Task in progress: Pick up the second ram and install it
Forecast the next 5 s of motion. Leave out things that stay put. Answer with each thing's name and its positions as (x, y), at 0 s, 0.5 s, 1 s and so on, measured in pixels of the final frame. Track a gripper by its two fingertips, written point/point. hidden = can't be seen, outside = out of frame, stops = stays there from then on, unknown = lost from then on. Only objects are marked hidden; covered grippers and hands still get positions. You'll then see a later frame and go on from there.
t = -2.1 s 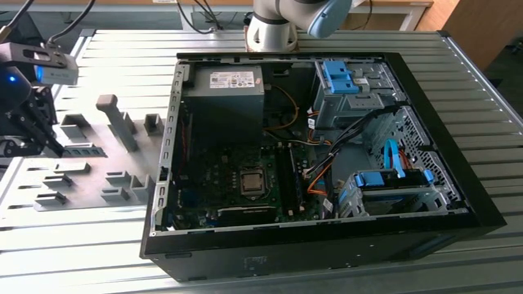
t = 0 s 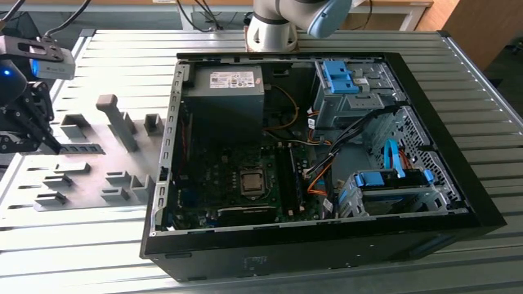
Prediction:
green RAM stick: (60, 149) (59, 149) (58, 148) (57, 148) (56, 147) (55, 146) (54, 144) (54, 143) (52, 142) (50, 140) (49, 137)
gripper: (60, 156)/(59, 159) (59, 156)/(58, 158) (58, 155)/(57, 157) (58, 155)/(57, 157) (57, 154)/(56, 156) (56, 153)/(55, 155) (55, 152)/(54, 154) (54, 150)/(52, 153) (52, 149)/(51, 151) (50, 147)/(49, 149) (49, 145)/(48, 147)

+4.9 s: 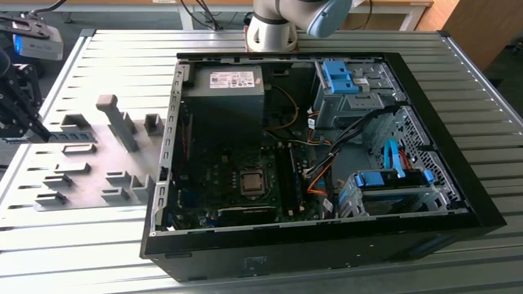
green RAM stick: (49, 138) (47, 135) (44, 132) (42, 128) (40, 125) (37, 122) (35, 119) (33, 116) (30, 114) (28, 111) (26, 109)
gripper: (49, 145)/(48, 148) (47, 144)/(46, 146) (44, 140)/(43, 142) (41, 137)/(39, 139) (37, 134)/(36, 136) (35, 131)/(33, 133) (32, 128)/(31, 130) (29, 126)/(28, 128) (27, 123)/(26, 126) (25, 121)/(24, 124) (23, 120)/(22, 122)

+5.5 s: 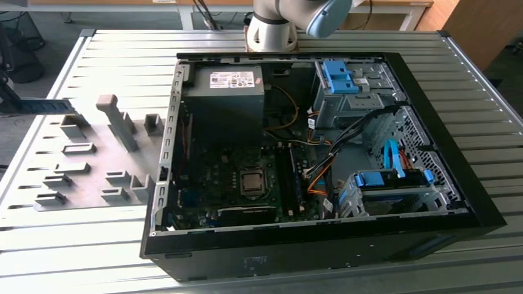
green RAM stick: (24, 107) (23, 105) (21, 103) (20, 101) (18, 99) (17, 98) (15, 96) (14, 93) (12, 91) (11, 89) (9, 86)
gripper: (22, 118)/(20, 120) (20, 116)/(18, 118) (18, 114)/(16, 116) (16, 112)/(14, 114) (14, 110)/(13, 113) (13, 109)/(11, 111) (11, 107)/(10, 109) (9, 105)/(8, 108) (8, 103)/(6, 106) (5, 101)/(4, 104) (3, 98)/(1, 101)

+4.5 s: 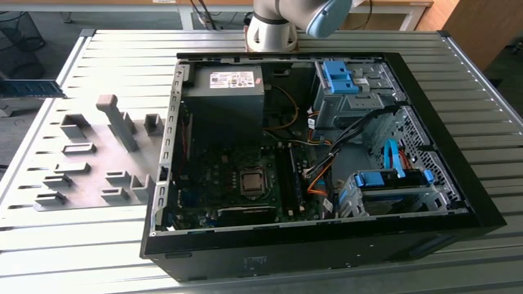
green RAM stick: (11, 89) (9, 86) (6, 81) (6, 80) (6, 79) (6, 79) (7, 79) (8, 79) stops
gripper: (5, 101)/(4, 104) (3, 98)/(1, 101) outside outside outside (0, 93)/outside (1, 93)/outside (3, 93)/(1, 96) (4, 93)/(3, 96) (6, 93)/(5, 96) (9, 93)/(7, 95)

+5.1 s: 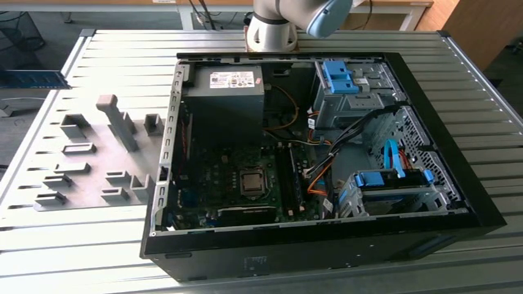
green RAM stick: (12, 79) (14, 79) (15, 79) (17, 79) (19, 79) (21, 79) (22, 79) (24, 79) (25, 79) stops
gripper: (9, 93)/(7, 95) (11, 93)/(9, 95) (13, 93)/(11, 95) (15, 93)/(13, 95) (17, 93)/(16, 95) (19, 93)/(17, 95) (21, 93)/(19, 95) (23, 93)/(21, 95) (25, 92)/(23, 95) (27, 92)/(26, 95) (29, 92)/(28, 95)

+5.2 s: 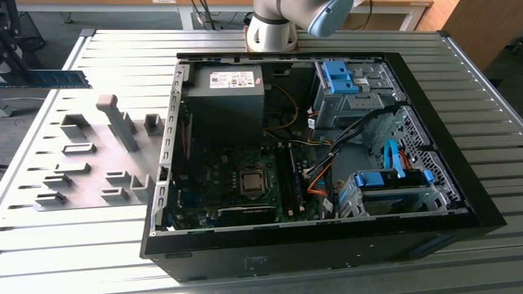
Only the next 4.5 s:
green RAM stick: (29, 79) (31, 79) (33, 79) (35, 79) (37, 79) (39, 79) (41, 79) (43, 79) stops
gripper: (30, 92)/(29, 95) (32, 92)/(31, 94) (34, 92)/(33, 94) (37, 92)/(35, 94) (39, 92)/(38, 94) (41, 92)/(40, 94) (44, 92)/(43, 94) (46, 92)/(45, 94) (49, 91)/(47, 94) (51, 91)/(49, 94)

